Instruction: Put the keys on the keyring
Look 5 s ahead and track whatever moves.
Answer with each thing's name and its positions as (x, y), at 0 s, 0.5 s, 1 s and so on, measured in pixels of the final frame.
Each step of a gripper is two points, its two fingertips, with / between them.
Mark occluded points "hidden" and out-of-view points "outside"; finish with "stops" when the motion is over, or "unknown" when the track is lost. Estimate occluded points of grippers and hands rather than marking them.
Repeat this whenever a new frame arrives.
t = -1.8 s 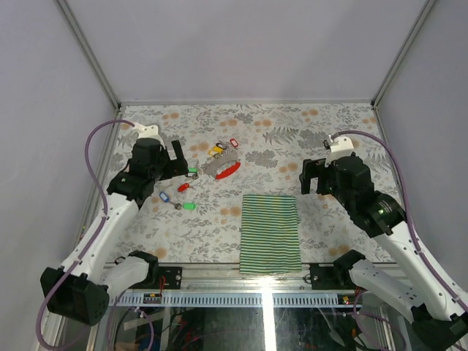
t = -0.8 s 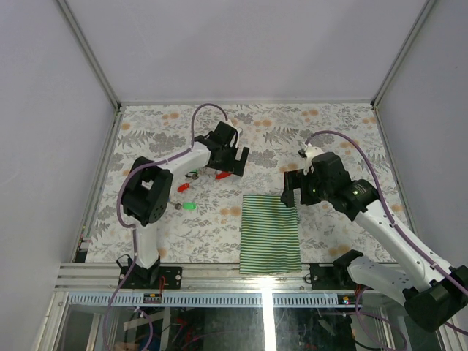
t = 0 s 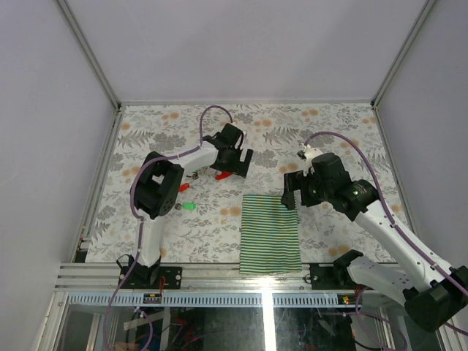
metal keyring holder with red handle and keys: (222, 164) (248, 171) (258, 172) (258, 169) (258, 169) (258, 169) (258, 169) (259, 168) (261, 167) (261, 164) (254, 165)
robot's left gripper: (222, 170)/(243, 174) (250, 170)/(270, 176) (258, 162)/(279, 168) (238, 179)/(254, 185) (240, 171)/(248, 173) (242, 173)/(249, 175) (243, 177)/(249, 178) (246, 177)/(249, 178) (249, 175)/(249, 175) (250, 164)/(250, 164) (247, 157)/(247, 157)
robot's right gripper: (283, 201)/(306, 195) (286, 203)/(309, 197) (291, 201)/(316, 198) (289, 202)/(310, 199) (290, 204)/(308, 202) (290, 206)/(307, 204) (290, 206)/(307, 204) (291, 206)/(306, 204) (291, 206)/(306, 204) (291, 205)/(305, 203) (291, 195)/(306, 193)

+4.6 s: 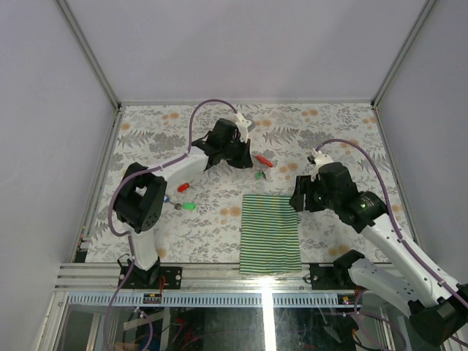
metal keyring holder with red handle and keys: (261, 163) (251, 166) (254, 161) (252, 161) (247, 167) (244, 173) (245, 175) stops
robot's left gripper: (250, 163)/(250, 163) (247, 155)/(247, 155) (247, 154)/(247, 154) (245, 152)/(245, 152) (238, 155)/(238, 155) (233, 165)/(233, 165) (234, 166)/(234, 166) (234, 168)/(234, 168) (234, 168)/(234, 168) (217, 162)/(224, 171) (213, 153)/(226, 180)
robot's right gripper: (291, 202)/(306, 200) (291, 193)/(304, 191) (289, 189)/(302, 185) (282, 178)/(296, 167) (287, 178)/(299, 158) (269, 178)/(273, 162) (263, 177)/(266, 163) (258, 178)/(259, 168) (256, 175)/(256, 175) (262, 175)/(262, 175) (262, 175)/(262, 175)

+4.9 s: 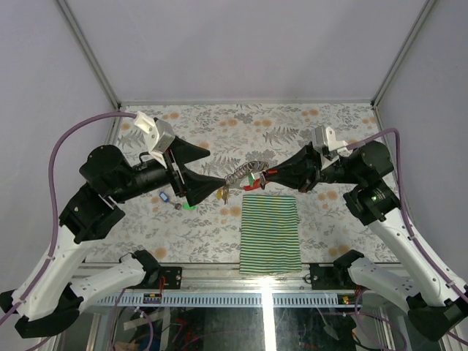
metal keyring holder with red handle and keys: (245, 178) (244, 180) (243, 179) (244, 175) (243, 168) (223, 169) (220, 175) (230, 176) (235, 181) stops
robot's left gripper: (212, 154)/(226, 180) (231, 160)/(237, 183) (237, 168)/(239, 182) (239, 175)/(239, 176) (237, 166)/(237, 167) (226, 151)/(226, 151) (219, 176)/(219, 176) (228, 173)/(229, 173) (235, 178)/(235, 178) stops
robot's right gripper: (263, 174)/(263, 174) (261, 176)/(261, 176) (260, 175)/(260, 175) (259, 173)/(259, 173) (266, 169)/(268, 155) (283, 159)/(297, 143) (289, 171)/(306, 159) (286, 179)/(298, 168) (267, 183)/(276, 171) (256, 203)/(259, 192) (249, 201)/(252, 192)

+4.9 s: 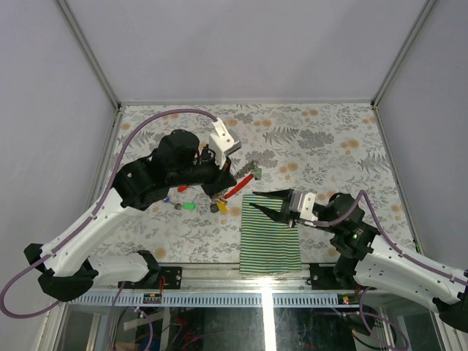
robot's right gripper: (250, 203)/(253, 193) (252, 191)/(255, 182) (253, 186)/(255, 176) (252, 182)/(253, 173) (253, 182)/(253, 173) (253, 181)/(253, 172) (251, 180)/(251, 173) (251, 178)/(251, 174) (251, 176)/(251, 176) stops

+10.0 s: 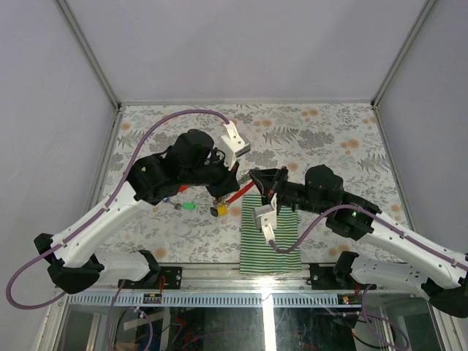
metal keyring holder with red handle and keys: (237, 189) (236, 186) (236, 180) (241, 169) (245, 168) (245, 178) (244, 177) (247, 185) (248, 190) (248, 184) (245, 189)
robot's left gripper: (239, 186)/(239, 186) (238, 185)/(239, 185) (236, 177)/(236, 177) (231, 167)/(237, 175) (227, 169)/(233, 178) (232, 169)/(236, 180) (239, 169)/(241, 178) (244, 170)/(245, 177) stops
robot's right gripper: (250, 173)/(250, 173) (251, 172)/(251, 172) (252, 158)/(252, 158) (247, 159)/(247, 159) (249, 166)/(249, 166) (247, 173)/(247, 173) (249, 170)/(249, 170) stops

